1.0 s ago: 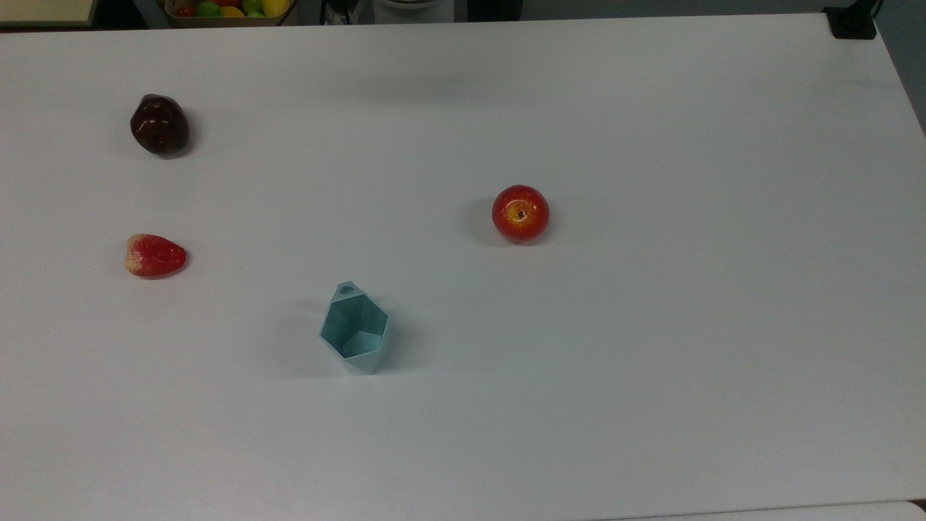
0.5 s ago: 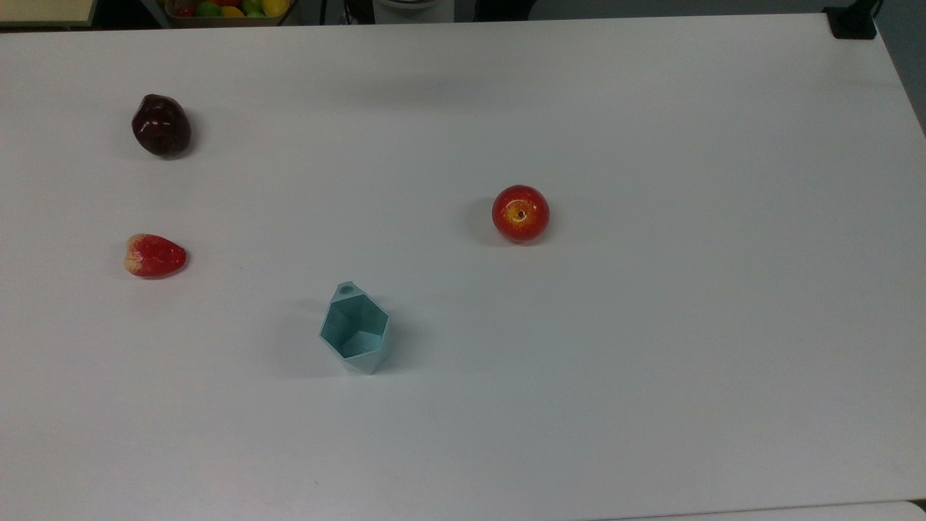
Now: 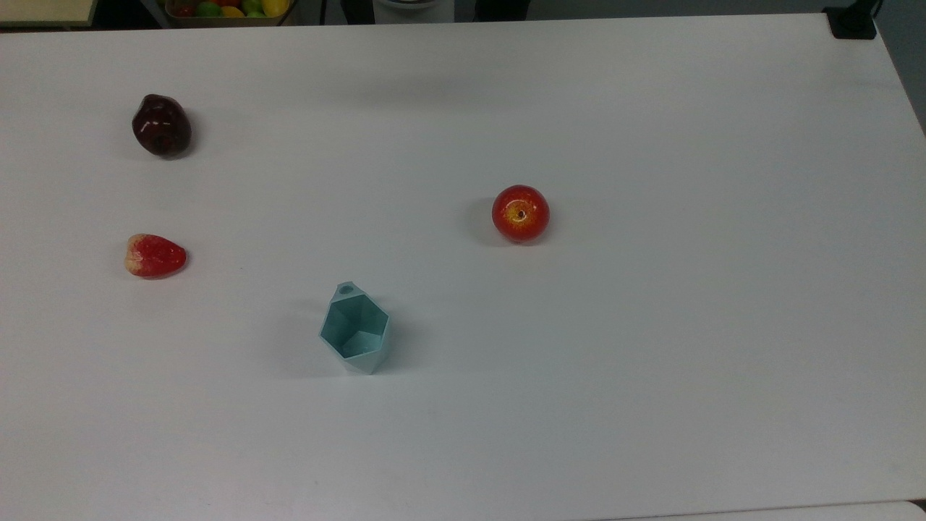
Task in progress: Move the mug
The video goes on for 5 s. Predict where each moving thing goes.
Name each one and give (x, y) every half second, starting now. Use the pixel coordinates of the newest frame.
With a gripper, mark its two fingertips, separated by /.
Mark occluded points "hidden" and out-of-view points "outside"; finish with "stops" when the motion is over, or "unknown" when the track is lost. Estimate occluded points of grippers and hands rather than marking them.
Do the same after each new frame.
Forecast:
gripper: outside outside (240, 11)/(316, 17) (261, 78)/(335, 81) (282, 155)/(354, 159) (308, 250)/(379, 249) (325, 270)/(393, 266) (339, 292)/(404, 286) (335, 299)/(387, 295) (343, 300)/(379, 297) (350, 301)/(372, 299)

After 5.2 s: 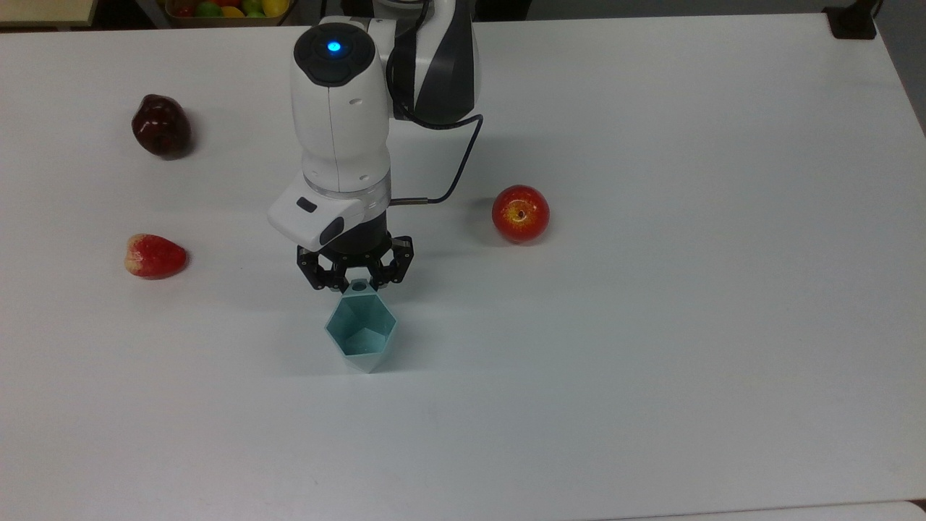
teal pentagonal mug: (360, 327) (359, 322) (354, 283) (359, 203) (374, 140) (385, 144) (393, 161) stops
gripper: (351, 301)/(371, 299) (350, 299)/(371, 298) (342, 261)/(363, 259) (346, 169)/(368, 167) (365, 114)/(384, 111) (376, 118)/(394, 115) (383, 139)/(402, 137) (378, 139)/(409, 135) (365, 119)/(425, 110) (294, 26)/(367, 23) outside

